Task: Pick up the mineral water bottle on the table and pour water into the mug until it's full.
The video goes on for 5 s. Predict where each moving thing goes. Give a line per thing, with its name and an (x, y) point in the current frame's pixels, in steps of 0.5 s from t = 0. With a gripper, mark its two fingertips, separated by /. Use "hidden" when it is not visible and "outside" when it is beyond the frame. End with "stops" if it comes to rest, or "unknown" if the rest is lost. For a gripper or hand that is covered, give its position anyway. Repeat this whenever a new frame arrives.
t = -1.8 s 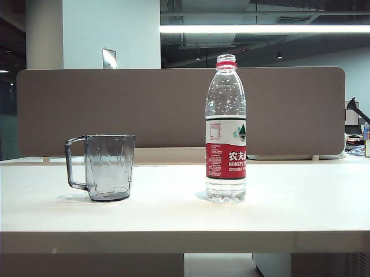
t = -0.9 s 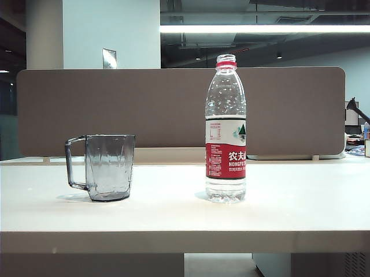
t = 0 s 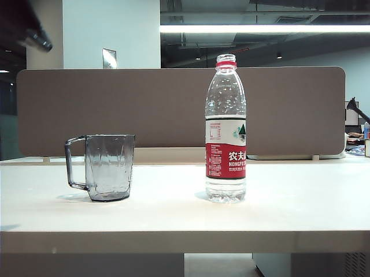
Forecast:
robot's left gripper: (47, 49)/(47, 49) (42, 54)/(42, 54) stops
robot's right gripper: outside outside outside outside outside (328, 36)/(328, 36) (348, 136)/(349, 136) (277, 128)/(278, 128) (236, 150)/(276, 152) (200, 148)/(245, 152) (200, 150)/(243, 154)

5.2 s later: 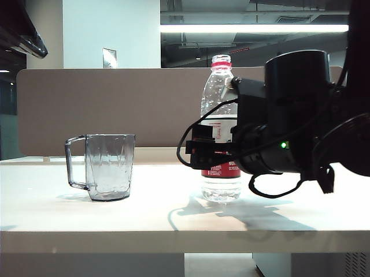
clear water bottle with red label: (221, 130) (222, 130) (221, 130) (219, 129) (209, 130) (197, 115) (192, 119) (194, 121) (191, 111) (188, 101) (188, 102)
robot's right gripper: (196, 152)/(238, 155) (199, 150)/(236, 153) (206, 149)/(229, 151) (206, 152)/(224, 151) (203, 152)/(219, 147) (192, 131)/(205, 121) (198, 137)/(206, 123) (205, 138)/(209, 122) (206, 133)/(208, 116) (201, 116)/(203, 100) (202, 116)/(202, 100)

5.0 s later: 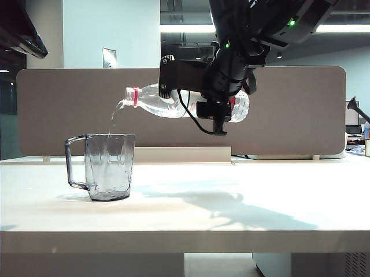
clear water bottle with red label: (188, 102) (188, 103) (192, 103) (195, 102) (197, 102) (197, 102) (197, 101) (194, 99) (186, 94) (194, 92) (208, 112)
robot's right gripper: (202, 116)/(202, 100) (203, 116)/(202, 99) (207, 115)/(205, 99) (210, 113)/(208, 97) (212, 112)/(208, 96) (212, 111)/(209, 95) (212, 111)/(209, 95) (212, 109)/(208, 93) (207, 107)/(205, 91) (182, 105)/(197, 99) (192, 138)/(210, 139)

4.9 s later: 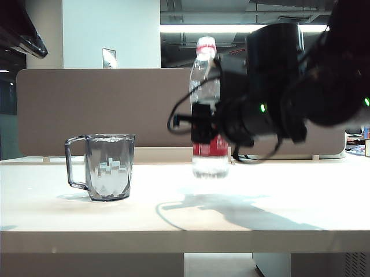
clear water bottle with red label: (209, 109) (206, 124) (205, 130) stops
robot's left gripper: (43, 54)/(43, 54) (42, 54)/(42, 54) (42, 54)/(42, 54) (43, 54)/(43, 54) (42, 54)/(42, 54) (43, 54)/(43, 54) (43, 54)/(43, 54) (43, 54)/(43, 54) (42, 54)/(42, 54) (42, 54)/(42, 54) (5, 20)/(5, 20)
robot's right gripper: (194, 129)/(211, 131) (185, 149)/(210, 151) (187, 156)/(228, 157) (275, 120)/(276, 120) (312, 127)/(312, 127) outside outside outside outside stops

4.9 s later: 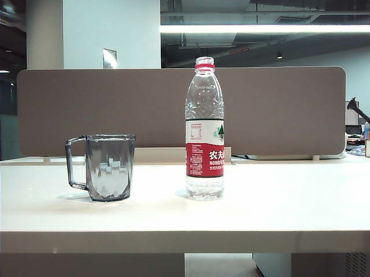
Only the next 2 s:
robot's left gripper: (19, 24)/(19, 24) outside outside outside outside

